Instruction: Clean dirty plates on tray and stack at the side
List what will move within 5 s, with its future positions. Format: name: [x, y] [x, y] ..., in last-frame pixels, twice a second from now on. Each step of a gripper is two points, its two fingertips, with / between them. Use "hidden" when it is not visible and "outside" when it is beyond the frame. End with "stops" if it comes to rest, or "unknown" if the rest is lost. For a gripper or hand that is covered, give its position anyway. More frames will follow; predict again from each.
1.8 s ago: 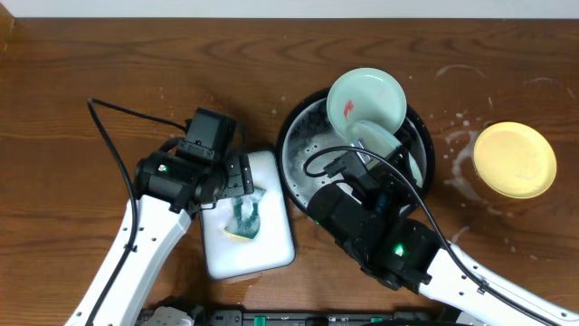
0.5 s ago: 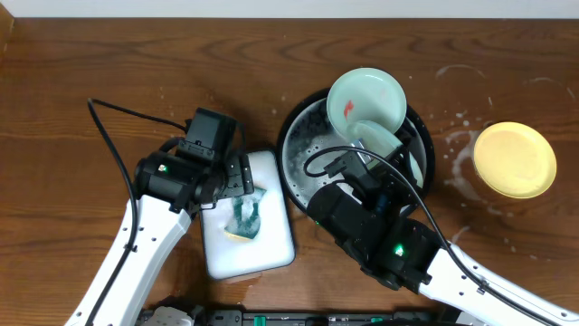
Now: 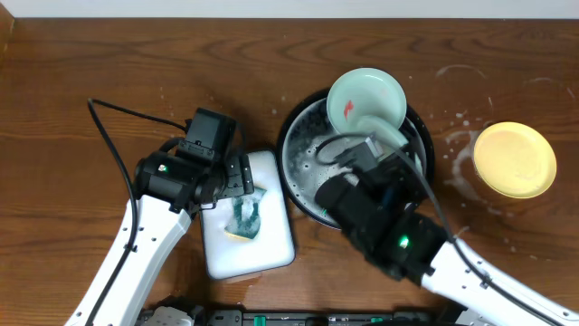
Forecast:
plain pale green plate: [389, 150] [420, 148] [508, 142] [525, 158] [517, 158] stops
green and yellow sponge: [245, 211] [245, 211] [245, 211] [245, 211] [245, 211] [245, 211] [245, 211] [245, 211] [244, 206] [242, 195] [239, 185]
rectangular tray of white foam: [245, 215] [245, 215] [245, 215] [245, 215] [245, 215] [245, 215] [245, 215] [245, 215] [244, 210] [240, 197] [236, 186]
robot's left gripper: [202, 182]/[242, 175] [202, 182]/[242, 175] [202, 182]/[242, 175] [202, 182]/[242, 175] [202, 182]/[242, 175] [204, 186]/[244, 178] [181, 198]/[214, 184] [182, 197]/[196, 192] [199, 196]/[202, 195] [197, 178]/[199, 177] [196, 158]/[198, 158]
robot's right gripper: [410, 147]/[410, 147] [467, 151]/[467, 151] [565, 176]/[565, 176] [554, 156]/[565, 175] [446, 150]/[467, 157] [418, 168]/[439, 170] stops

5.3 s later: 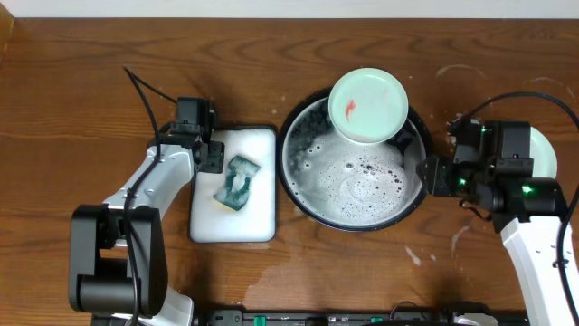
pale green plate: [368, 106] [368, 106] [368, 106] [378, 109] [397, 122] [399, 127] [395, 147] [378, 159] [359, 172] [358, 172] [354, 173]
robot's left gripper: [182, 156]/[212, 158] [181, 157]/[218, 156] [205, 175]/[240, 174] stops
robot's right gripper: [418, 168]/[437, 169] [401, 149]/[418, 150] [390, 118]/[408, 120] [398, 132]/[399, 132] [394, 161]/[400, 161] [369, 141]/[384, 139] [362, 158]/[362, 158] [342, 172]/[342, 172] [355, 174]/[371, 169] [381, 198]/[394, 201] [389, 177]/[389, 177]

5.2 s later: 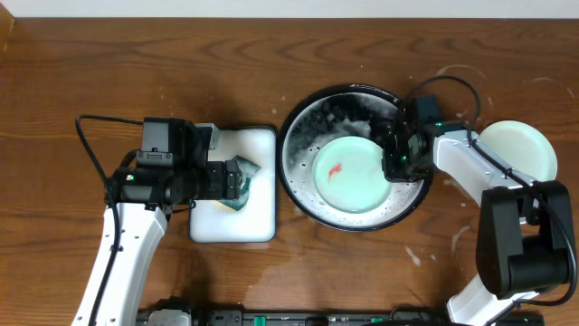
green and yellow sponge: [237, 183] [237, 183] [237, 183] [235, 184] [234, 187] [234, 190] [232, 192] [232, 192] [245, 184] [310, 152] [346, 180]
robot's left gripper: [205, 178]/[241, 177] [211, 192]/[246, 187] [222, 182]/[248, 182] [237, 178]/[239, 178] [223, 176]/[247, 178] [234, 194]/[236, 194] [222, 186]/[245, 187] [229, 192]/[242, 192] [233, 175]/[235, 175] [311, 148]/[313, 148] [347, 179]/[349, 179]

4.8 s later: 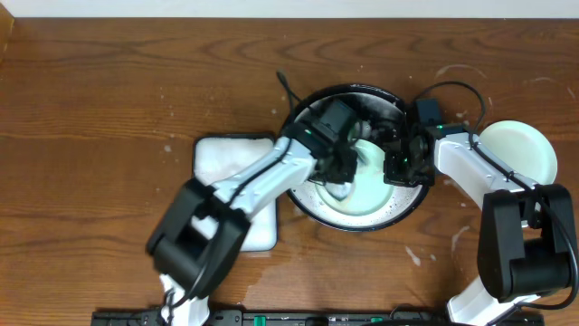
green and yellow sponge: [342, 176] [351, 180] [359, 181] [366, 181] [356, 176] [333, 169] [340, 172] [357, 188] [349, 189] [332, 174] [286, 161]
robot's left gripper: [344, 173]/[346, 173] [333, 173]/[335, 173] [334, 163]/[336, 163] [371, 178]/[373, 178] [357, 178]/[359, 177] [323, 163]/[325, 163] [342, 168]/[344, 167] [361, 193]/[364, 193] [341, 183]/[344, 183] [318, 165]/[320, 166] [278, 149]/[283, 149]

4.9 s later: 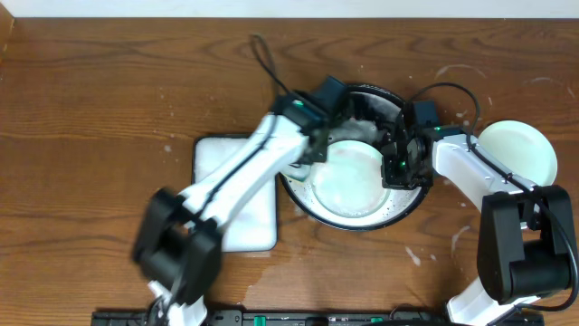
pale green plate: [350, 178] [352, 179] [364, 166] [375, 156] [378, 153] [379, 153] [381, 153] [381, 152] [382, 152] [386, 149] [389, 148]
green and yellow sponge: [303, 158] [238, 167] [226, 199] stops
robot's left gripper: [295, 152]/[300, 152] [231, 162]/[236, 161] [205, 187]/[239, 179] stops
robot's right gripper: [391, 184]/[391, 184] [391, 180]/[391, 180] [405, 157]/[405, 157] [417, 145]/[417, 145] [401, 145]/[401, 145] [400, 145]/[400, 145] [401, 145]/[401, 145] [402, 144]/[402, 144] [403, 144]/[403, 144] [407, 145]/[407, 145] [417, 145]/[417, 145]

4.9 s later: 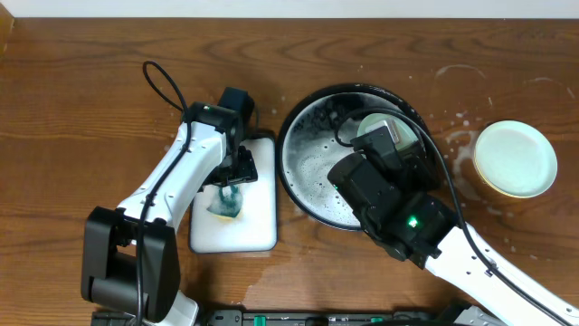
pale green plate: [389, 148] [388, 148] [407, 146] [463, 148] [525, 156] [518, 158] stops
robot's right gripper: [417, 145]/[417, 145] [416, 145]/[416, 145] [423, 148]/[423, 148] [528, 160]/[528, 160] [555, 172]/[566, 189] [471, 125]/[492, 134] [410, 169]/[452, 161] [409, 179]/[459, 163] [409, 194]/[458, 182] stops

